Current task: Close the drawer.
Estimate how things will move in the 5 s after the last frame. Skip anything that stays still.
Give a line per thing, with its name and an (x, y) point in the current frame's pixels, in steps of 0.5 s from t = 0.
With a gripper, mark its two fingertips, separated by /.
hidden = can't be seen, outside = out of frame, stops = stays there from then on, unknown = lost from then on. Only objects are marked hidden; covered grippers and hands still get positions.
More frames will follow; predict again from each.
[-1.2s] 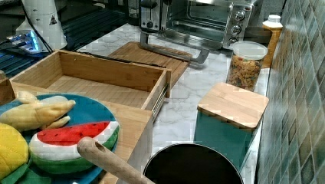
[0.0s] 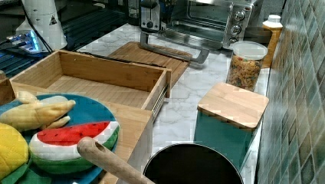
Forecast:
wooden drawer with black handle: (96, 87) (96, 87) (96, 87) (96, 87) (96, 87) (96, 87) (96, 88) (95, 89) (92, 93) (76, 109) (55, 130)
black robot gripper: (166, 20)/(169, 19) (161, 28)/(163, 27) (156, 37)/(158, 36) (150, 45)/(153, 44) (144, 53)/(146, 52) (136, 61)/(139, 60) (132, 64)/(135, 63) (128, 64)/(131, 63) (124, 67)/(126, 66) (110, 81)/(113, 80) (90, 100)/(94, 99)

